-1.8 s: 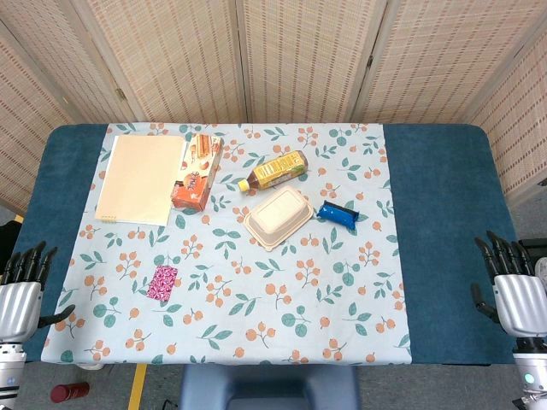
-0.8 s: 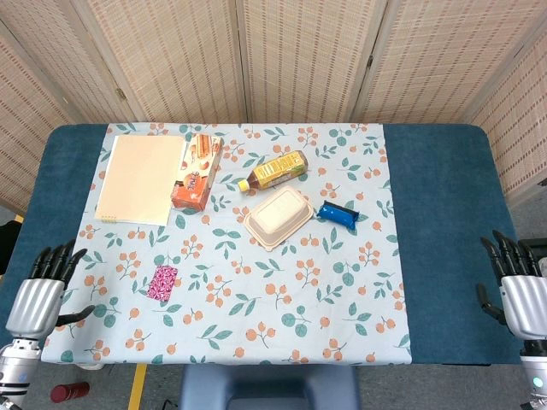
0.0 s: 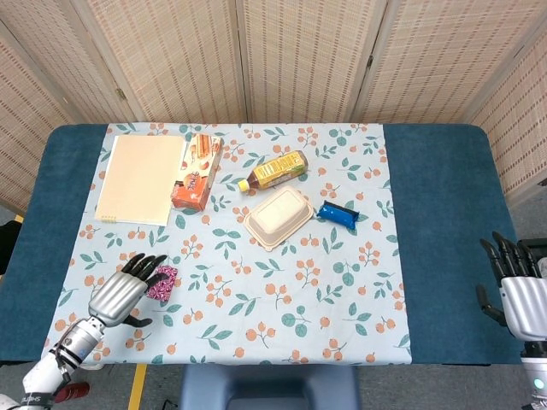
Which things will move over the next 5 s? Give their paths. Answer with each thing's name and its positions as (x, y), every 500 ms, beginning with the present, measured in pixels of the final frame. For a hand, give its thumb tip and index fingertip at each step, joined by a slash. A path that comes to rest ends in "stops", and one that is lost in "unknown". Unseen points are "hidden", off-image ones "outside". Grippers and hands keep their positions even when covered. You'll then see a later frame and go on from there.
pink patterned playing card: (162, 283) (162, 283) (162, 283) (162, 283) (159, 282) (150, 281) (146, 280) (145, 280) (136, 280) (128, 279) (127, 279)
pink patterned playing card: hidden hidden hidden hidden (162, 283) (162, 283) (162, 283) (160, 283) (150, 282) (142, 280) (140, 280)
left robot hand: (152, 321)/(168, 276) (185, 320)/(183, 280) (179, 313)/(174, 278) (177, 314)/(170, 280) (173, 313)/(164, 280) (163, 308)/(153, 275) (169, 310)/(161, 277) (174, 313)/(165, 280) (163, 311)/(153, 280) (156, 310)/(144, 280) (148, 307)/(135, 277)

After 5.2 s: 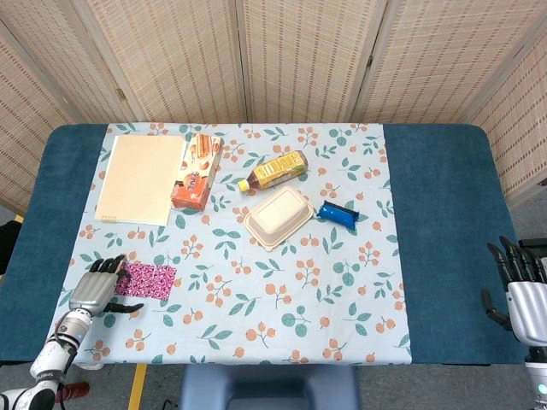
pink patterned playing card: (127, 279) (127, 279) (127, 279) (113, 279) (109, 279) stops
left robot hand: (144, 305)/(129, 275) (149, 308)/(135, 276) (151, 308)/(135, 277) (140, 307)/(125, 278) (143, 307)/(129, 276) (139, 307)/(146, 265) (152, 303)/(160, 261) (154, 303)/(162, 262) (155, 302)/(163, 262) (157, 302)/(167, 263) (158, 302)/(168, 264)
right robot hand: (484, 290)/(487, 243) (484, 290)/(488, 244) (485, 291)/(490, 245) (483, 291)/(487, 244) (484, 291)/(488, 245) (485, 292)/(490, 246) (490, 293)/(494, 247) (491, 294)/(497, 248) stops

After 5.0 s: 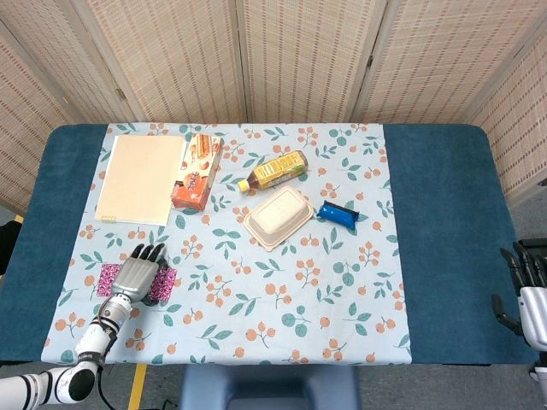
pink patterned playing card: (162, 284) (146, 281) (117, 276) (109, 278) stops
left robot hand: (158, 302)/(168, 264) (142, 299)/(149, 261) (114, 294)/(117, 256) (107, 296)/(109, 258) (104, 296)/(106, 259) (104, 297)/(107, 260) (117, 300)/(122, 256) (136, 302)/(144, 260) stops

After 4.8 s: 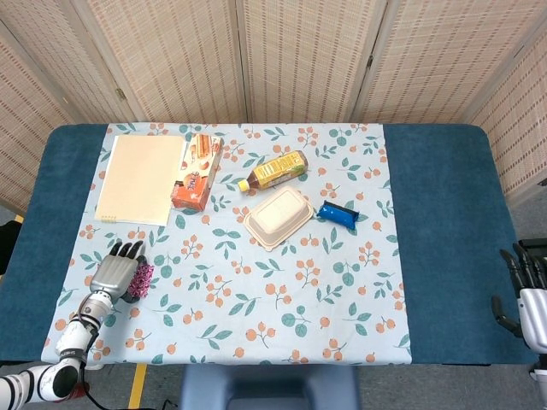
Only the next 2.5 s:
pink patterned playing card: (140, 280) (138, 280) (121, 279) (109, 278) stops
left robot hand: (138, 299)/(145, 261) (137, 298)/(144, 260) (120, 297)/(124, 259) (107, 296)/(110, 258) stops

